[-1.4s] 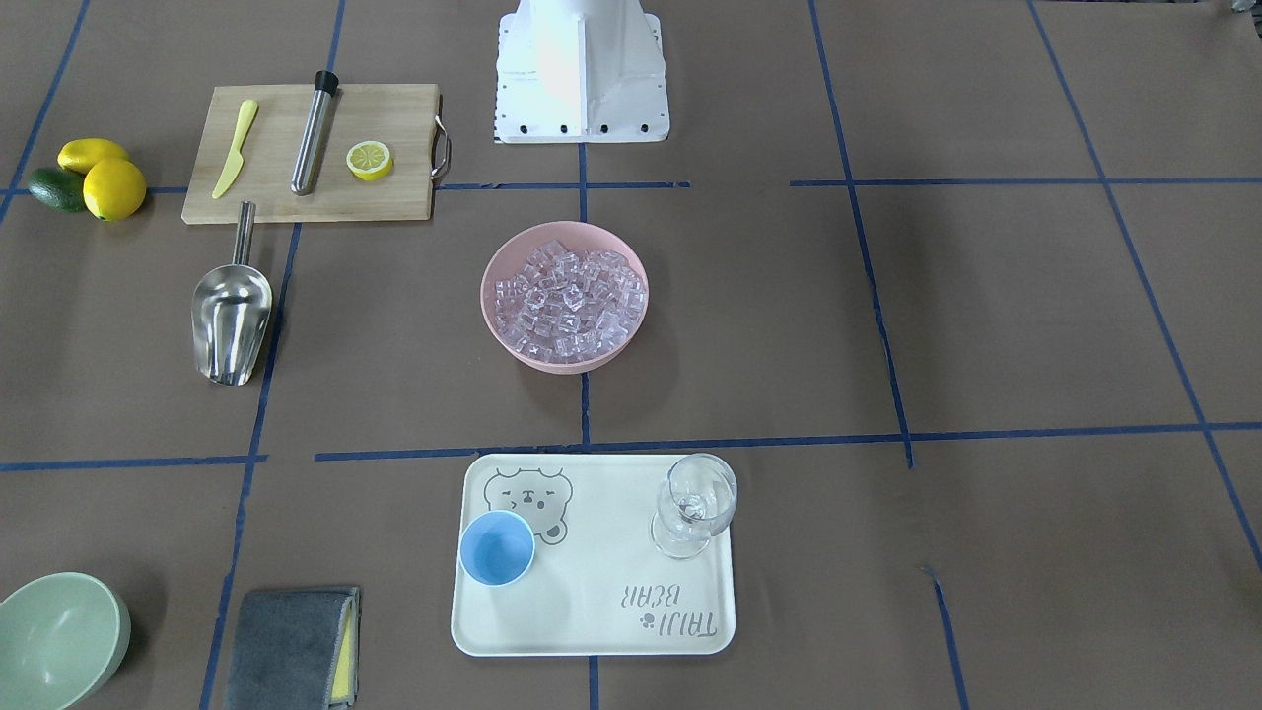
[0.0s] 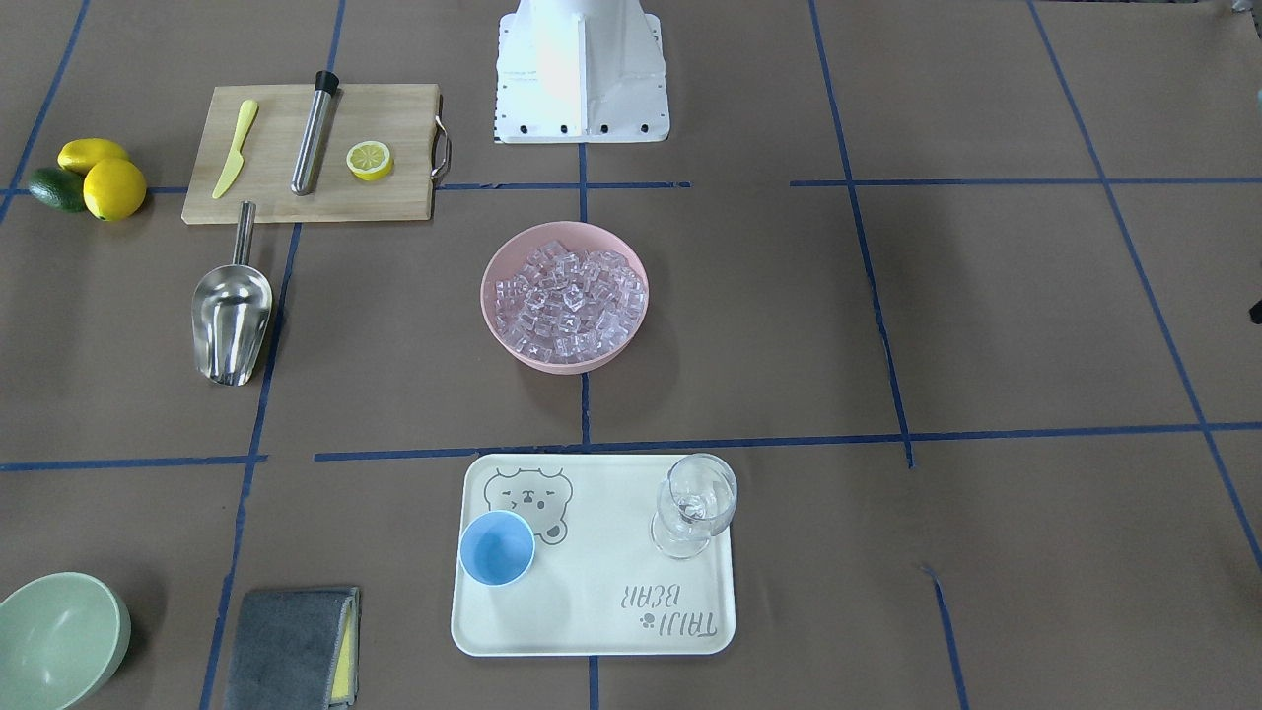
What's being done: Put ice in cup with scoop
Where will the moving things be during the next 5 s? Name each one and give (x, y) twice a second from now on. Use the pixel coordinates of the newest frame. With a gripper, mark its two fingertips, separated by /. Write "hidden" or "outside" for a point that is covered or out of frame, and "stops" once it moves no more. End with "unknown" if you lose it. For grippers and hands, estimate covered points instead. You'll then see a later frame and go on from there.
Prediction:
robot's left gripper: outside/(1255, 317) (1182, 366)/(1107, 314) (1106, 364)/(1039, 305) (945, 375)/(889, 314) (865, 355)/(818, 291) (786, 322)/(752, 258) (755, 313)/(725, 247) (754, 314)/(727, 250) (746, 317)/(722, 255) (738, 321)/(714, 260) (737, 321)/(714, 260)
robot's right gripper: outside outside outside outside outside (85, 259)/(7, 279) (146, 251)/(67, 267) (245, 242)/(173, 244) (258, 235)/(189, 229) (281, 235)/(213, 228) (280, 238)/(211, 233)

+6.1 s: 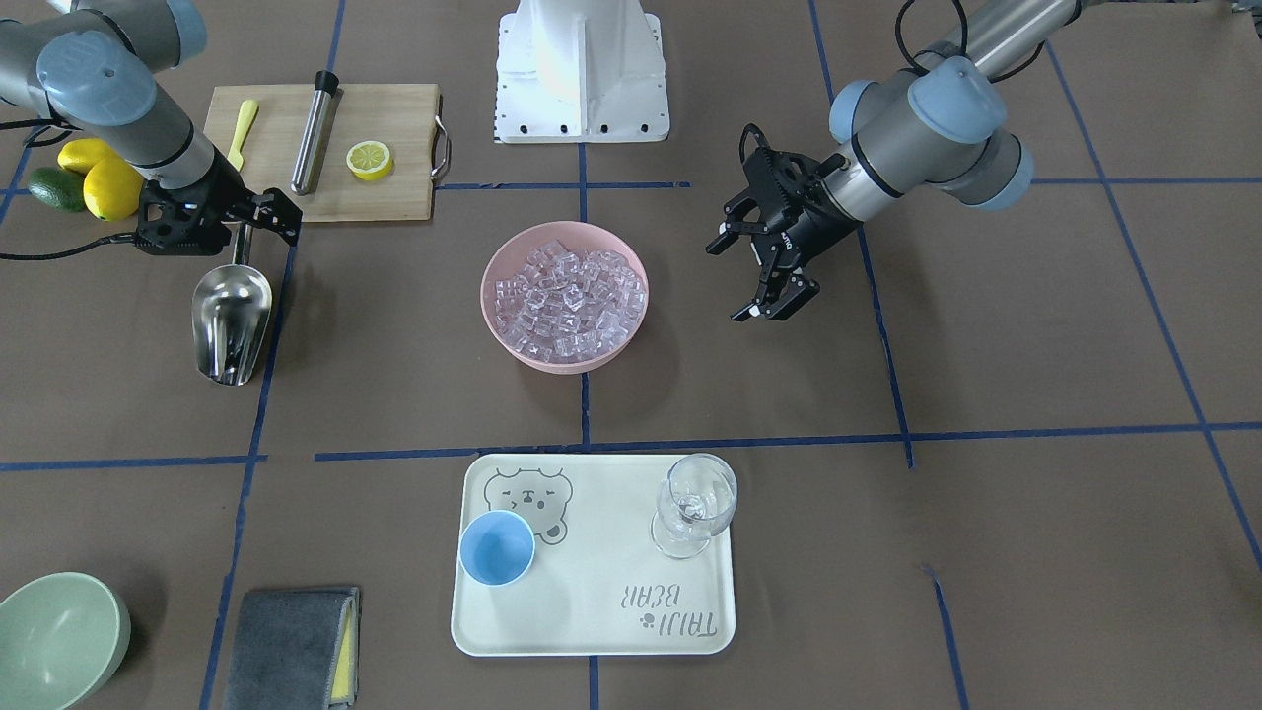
metal scoop: (233, 308) (233, 308) (225, 300) (210, 291) (166, 275) (150, 267) (159, 264) (167, 261) (220, 256) (264, 252) (302, 244)
robot's left gripper: (734, 319)/(711, 258) (733, 319)/(710, 258) (735, 322)/(712, 262) (734, 323)/(711, 262) (734, 322)/(711, 261) (733, 322)/(710, 261) (733, 322)/(710, 261) (734, 324)/(711, 263) (719, 318)/(699, 258) (697, 314)/(682, 254) (678, 319)/(669, 261)
robot's right gripper: (295, 241)/(232, 241) (285, 243)/(234, 242) (264, 237)/(250, 237) (238, 218)/(223, 219) (211, 211)/(195, 213) (168, 211)/(150, 219) (148, 230)/(129, 238) (155, 233)/(137, 244) (191, 218)/(175, 230) (188, 224)/(173, 237) (227, 213)/(213, 226)

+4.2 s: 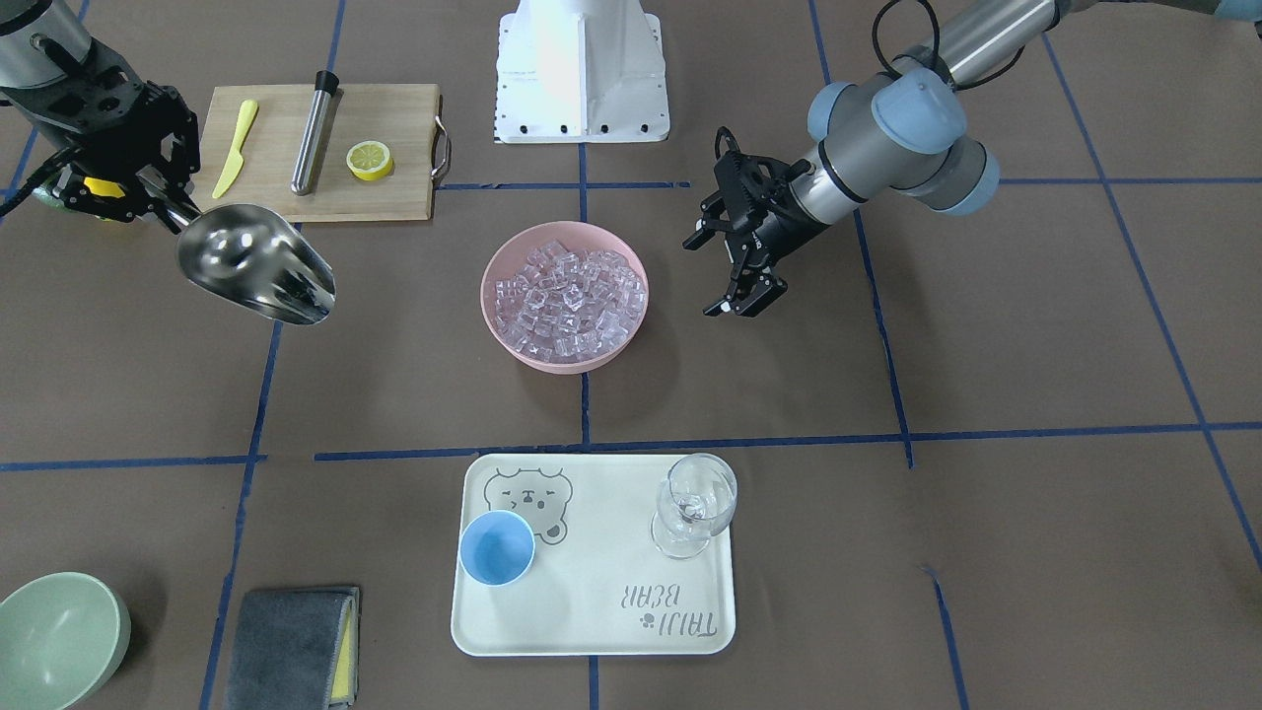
metal scoop: (245, 254) (276, 250) (323, 236) (349, 231) (374, 228) (392, 237) (413, 243) (438, 243) (446, 243) stops
robot's left gripper: (707, 314)/(688, 254) (689, 313)/(676, 254) (673, 325)/(666, 267) (670, 332)/(662, 274) (659, 332)/(650, 273) (660, 345)/(647, 286) stops
robot's right gripper: (195, 217)/(179, 230) (192, 224)/(177, 238) (241, 207)/(228, 221) (266, 206)/(255, 220) (279, 203)/(269, 217) (292, 208)/(282, 222) (308, 221)/(299, 235) (323, 217)/(317, 232) (359, 214)/(356, 229) (349, 211)/(346, 226) (368, 215)/(367, 231)

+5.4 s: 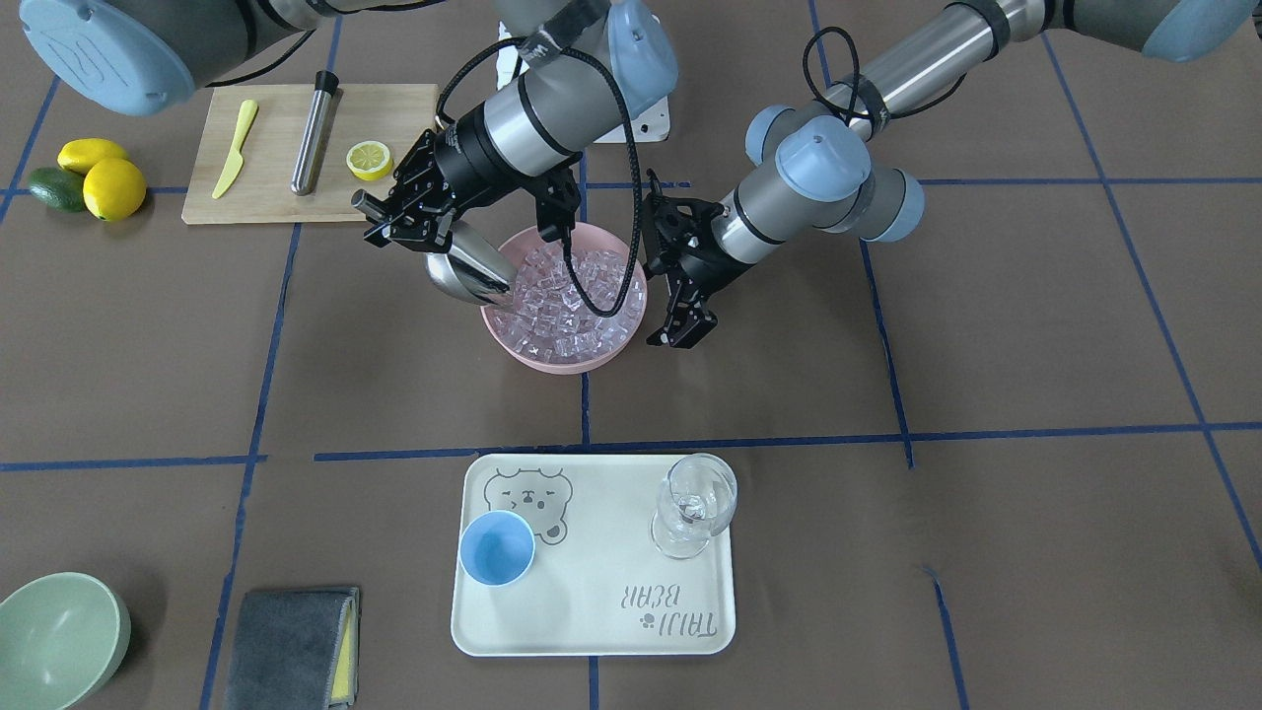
metal scoop: (455, 256) (460, 260) (474, 268) (488, 277) (498, 292) (507, 307) (513, 318) (513, 323) stops
robot's right gripper: (374, 226)/(373, 242) (383, 233)/(382, 249) (397, 242)/(397, 258) (409, 258)/(410, 274) (417, 272)/(418, 288) (424, 292)/(425, 307) (422, 322)/(423, 337) (412, 338)/(413, 352) (410, 338)/(410, 352) (429, 341)/(429, 355) (434, 343)/(434, 357)

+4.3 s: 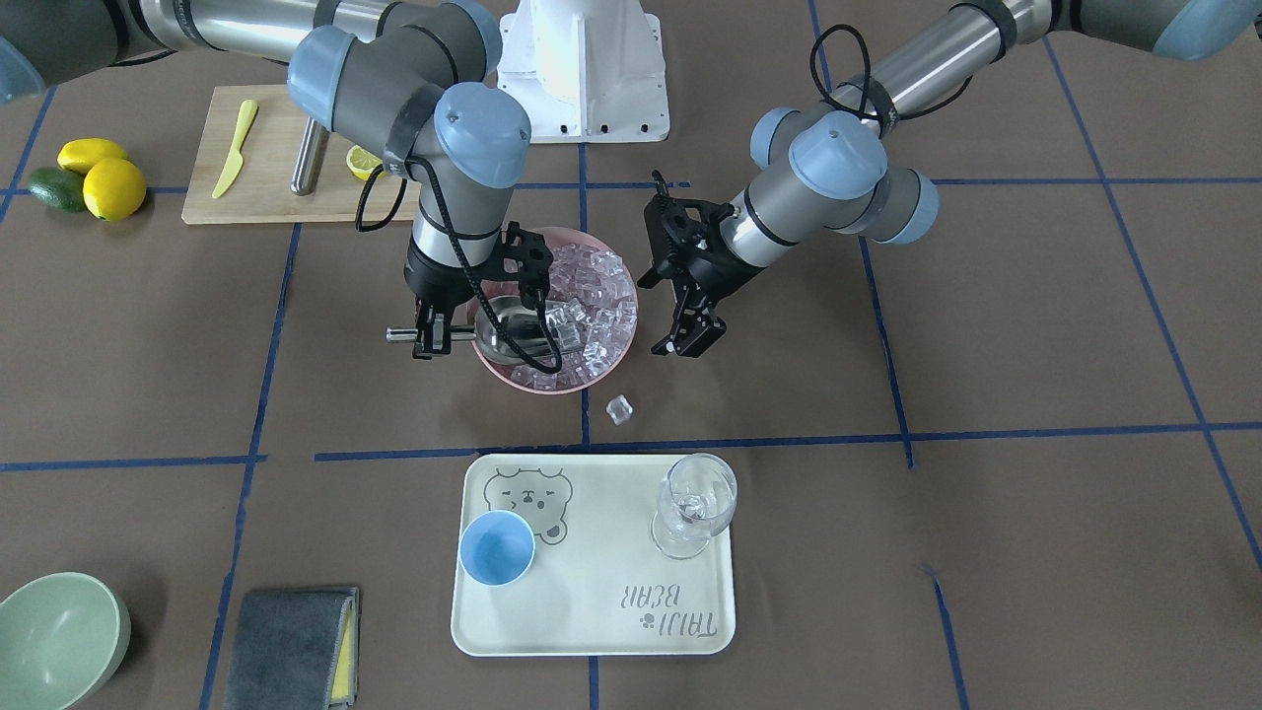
metal scoop: (513, 331) (515, 330) (518, 328) (525, 326) (515, 330) (494, 337) (469, 344) (424, 351) (381, 365) (338, 380) (313, 401)
clear ice cube: (619, 410) (636, 423) (653, 437) stops
robot's left gripper: (656, 353)/(643, 292) (659, 355)/(645, 293) (659, 354)/(644, 293) (659, 354)/(645, 293) (662, 356)/(647, 295) (678, 351)/(662, 289) (717, 347)/(693, 286) (781, 368)/(744, 306) (837, 367)/(795, 304) (894, 381)/(845, 319) (1027, 414)/(960, 359)
robot's right gripper: (423, 342)/(423, 356) (434, 341)/(434, 355) (434, 345)/(434, 359) (435, 344)/(434, 359) (437, 346)/(437, 361) (422, 350)/(420, 366) (378, 361)/(375, 379) (324, 361)/(318, 379) (306, 364)/(299, 382) (265, 358)/(255, 377) (222, 367)/(207, 385)

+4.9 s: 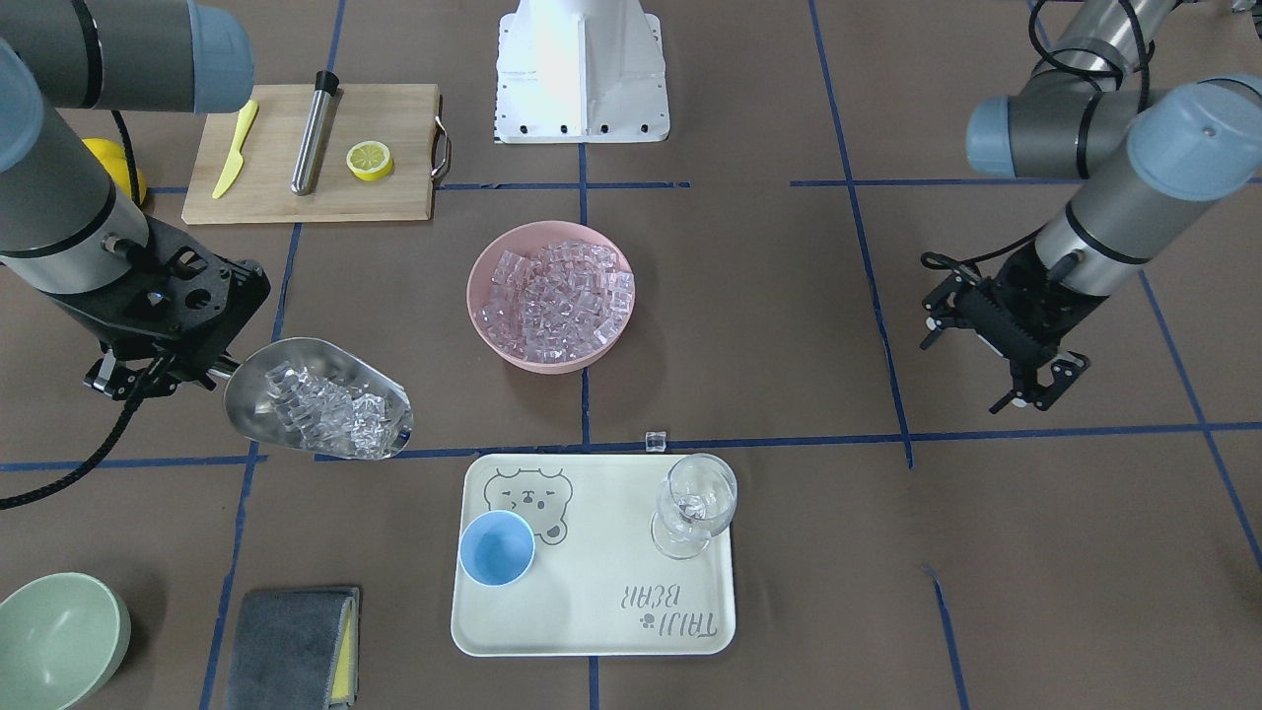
metal scoop: (306, 392) (337, 428) (368, 463) (392, 490) (407, 509) (407, 505) (402, 496) (398, 487) (370, 504) (271, 484) (133, 437)
robot's left gripper: (989, 405)/(927, 348) (1098, 426)/(1023, 376) (1127, 426)/(1049, 376) (1129, 425)/(1052, 375) (1129, 424)/(1052, 374) (1129, 424)/(1052, 374) (1127, 424)/(1050, 373) (1127, 424)/(1050, 373) (1127, 424)/(1050, 373) (1132, 425)/(1054, 375) (1154, 427)/(1072, 378)
robot's right gripper: (227, 364)/(213, 383) (221, 385)/(205, 402) (274, 412)/(260, 428) (319, 424)/(305, 440) (314, 430)/(300, 447) (321, 419)/(308, 436) (312, 411)/(299, 427) (301, 410)/(288, 427) (287, 410)/(272, 427) (185, 422)/(164, 439) (47, 377)/(22, 391)

